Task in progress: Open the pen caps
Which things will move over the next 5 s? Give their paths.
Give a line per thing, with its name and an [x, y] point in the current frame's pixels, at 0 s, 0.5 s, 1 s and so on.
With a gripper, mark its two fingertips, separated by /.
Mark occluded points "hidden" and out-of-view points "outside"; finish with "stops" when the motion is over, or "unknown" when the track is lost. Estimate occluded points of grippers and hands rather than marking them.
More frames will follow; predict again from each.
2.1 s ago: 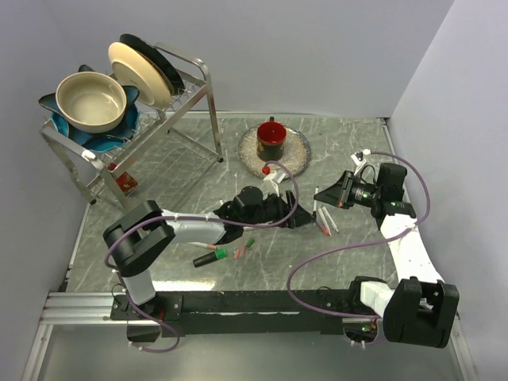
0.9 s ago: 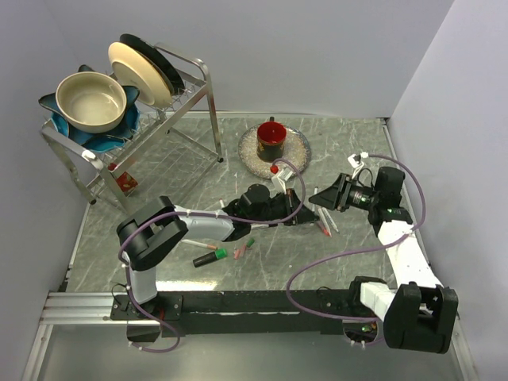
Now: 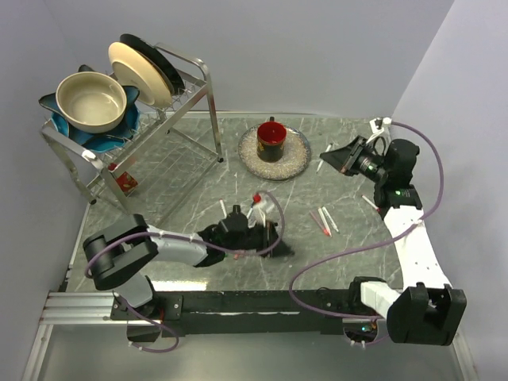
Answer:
thin white pen: [324, 158] [332, 176] [336, 192] [336, 199] [339, 205] [340, 215] stops
black cap with white end: [291, 254] hidden hidden hidden hidden hidden hidden [250, 253] stops
white marker with red tip: [371, 204] hidden hidden hidden hidden [371, 204] [371, 204] [371, 204] [370, 205] [363, 201] [341, 198]
red cap: [381, 212] hidden hidden hidden hidden [381, 212] [381, 212] [381, 212] [380, 212] [370, 211] [342, 211]
robot's left gripper: [292, 251]/[293, 251] [272, 248]/[274, 249] [252, 252]/[254, 253] [254, 251]/[256, 253] [247, 249]/[254, 253] [241, 239]/[261, 247] [229, 235]/[253, 245] [228, 233]/[250, 243] [228, 233]/[250, 243] [233, 232]/[253, 241] [262, 237]/[278, 242]
robot's right gripper: [321, 155]/[321, 155] [333, 174]/[333, 174] [335, 193]/[335, 193] [334, 196]/[334, 196] [337, 200]/[337, 200] [338, 214]/[341, 213] [336, 211]/[348, 207] [360, 203]/[372, 197] [365, 207]/[372, 203] [368, 206]/[368, 205] [337, 186]/[337, 186]

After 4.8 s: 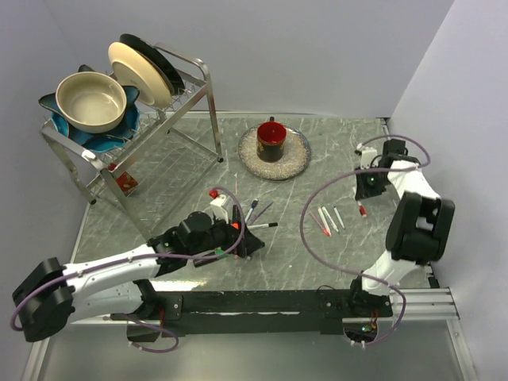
white marker with red tip: [358, 198] [322, 197] [320, 195] [317, 195] [314, 196] [311, 197] [325, 195] [336, 194] [338, 199] [342, 207] [345, 215]
red cap: [363, 211] [320, 210] hidden hidden hidden hidden hidden hidden hidden hidden hidden
robot's left gripper: [246, 235]/[263, 243] [286, 226]/[300, 229] [311, 213]/[327, 213] [316, 210]/[319, 211] [318, 216]/[320, 216] [311, 214]/[314, 214] [281, 252]/[284, 252] [259, 247]/[262, 248] [257, 245]/[260, 246] [255, 243]/[260, 245] [253, 236]/[263, 239]
robot's right gripper: [357, 198]/[357, 198] [322, 197]/[322, 198] [318, 194]/[319, 194] [315, 195]/[315, 195] [310, 196]/[312, 198] [306, 193]/[306, 193] [325, 168]/[325, 168] [332, 195]/[333, 195] [336, 200]/[337, 200] [339, 206]/[340, 206] [343, 215]/[344, 215]

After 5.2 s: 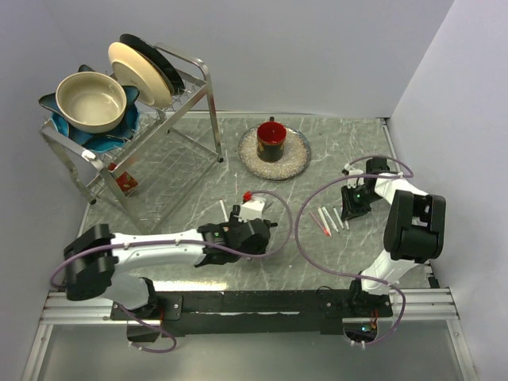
white marker with black tip: hidden hidden [259, 227] [259, 227] [259, 227] [260, 224] [262, 219] [277, 194] [283, 182] [286, 182] [290, 186]
black cap: [273, 225] [273, 225] [273, 225] hidden hidden hidden hidden [285, 210] [286, 203] [286, 203] [288, 207]
robot's left gripper: [244, 235]/[263, 240] [234, 235]/[257, 242] [225, 233]/[249, 236] [215, 233]/[237, 233] [213, 234]/[235, 233] [215, 236]/[235, 235] [228, 232]/[244, 230] [254, 210]/[268, 206] [282, 207]/[293, 205] [289, 204]/[294, 204] [292, 205]/[293, 205]
robot's right gripper: [342, 219]/[345, 218] [341, 212]/[348, 210] [301, 225]/[302, 205] [272, 233]/[269, 221] [267, 233]/[265, 224] [266, 230]/[266, 228] [269, 223]/[269, 221] [282, 205]/[283, 205] [283, 192]/[284, 192] stops

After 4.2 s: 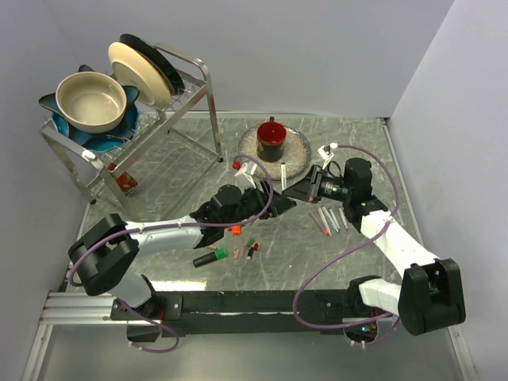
white marker with black tip: [283, 179] [288, 184] [292, 188] [300, 189] [329, 172] [343, 196] [346, 207] [347, 215] [346, 220] stops
black cap: [285, 201] [287, 205] [289, 209] [292, 217] hidden hidden hidden hidden [266, 241] stops
robot's left gripper: [286, 203]/[295, 203] [291, 203]/[293, 203] [295, 213]/[296, 213] [299, 218]/[300, 219] [272, 252]/[273, 252] [273, 233]/[274, 234] [262, 239]/[267, 241] [259, 233]/[270, 239] [239, 222]/[261, 230] [214, 234]/[240, 236] [208, 234]/[234, 235]
robot's right gripper: [283, 191]/[284, 191] [282, 192]/[283, 192] [283, 193]/[286, 192] [294, 188]/[294, 188] [323, 169]/[324, 169] [340, 196]/[342, 195] [345, 205]/[346, 205] [344, 211]/[345, 211] [343, 217]/[344, 216] [340, 219]/[345, 218] [339, 215]/[346, 213]

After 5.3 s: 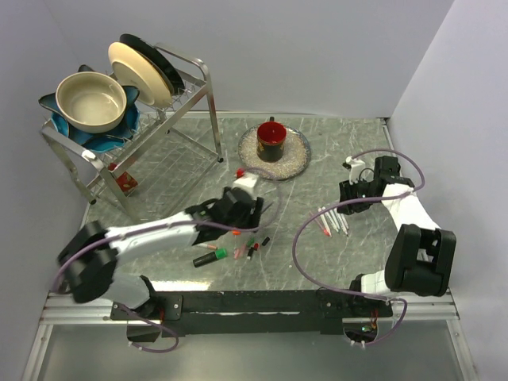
purple pen: [261, 214] [261, 214] [260, 212] [257, 209] [256, 208] [256, 208] [255, 208] [255, 207] [255, 205] [276, 206] [296, 206]
robot's left gripper: [238, 211]/[258, 218] [264, 208]/[272, 214] [263, 204]/[270, 209] [261, 204]/[268, 210] [260, 199]/[269, 206] [256, 199]/[265, 205] [258, 201]/[266, 206] [255, 203]/[263, 208] [262, 205]/[263, 205] [284, 192]/[284, 192] [299, 202]/[299, 202]
robot's right gripper: [338, 211]/[344, 208] [336, 211]/[342, 208] [335, 212]/[342, 209] [335, 213]/[342, 210] [335, 214]/[341, 210] [335, 214]/[342, 211] [335, 215]/[341, 212] [335, 215]/[341, 212] [334, 215]/[340, 212] [323, 206]/[329, 199] [298, 196]/[307, 195]

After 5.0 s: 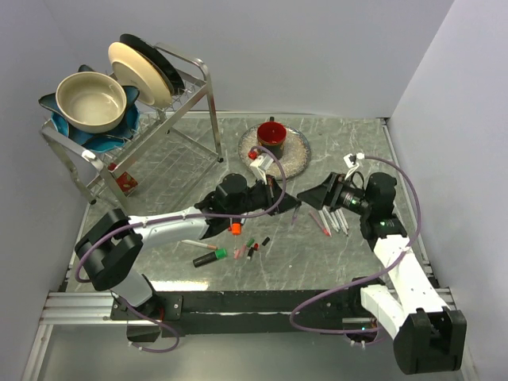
purple pen: [297, 206] [298, 207] [297, 211] [302, 208] [306, 206] [307, 206] [308, 206] [329, 187] [341, 196] [345, 215] [344, 220]
robot's left gripper: [300, 202]/[300, 202] [301, 201]/[301, 201] [301, 202]/[302, 202] [294, 215]/[304, 219] [301, 218]/[308, 222] [308, 221]/[309, 222] [309, 220]/[310, 220] [284, 270]/[285, 270] [269, 243]/[270, 243] [250, 242]/[251, 242] [252, 250]/[253, 250]
robot's right gripper: [298, 194]/[307, 194] [300, 189]/[302, 190] [298, 192]/[298, 192] [306, 187]/[306, 187] [308, 187]/[308, 187] [304, 190]/[307, 191] [302, 192]/[302, 192] [332, 172]/[333, 173] [339, 181]/[340, 181] [341, 207]/[342, 207] [336, 212]/[338, 212]

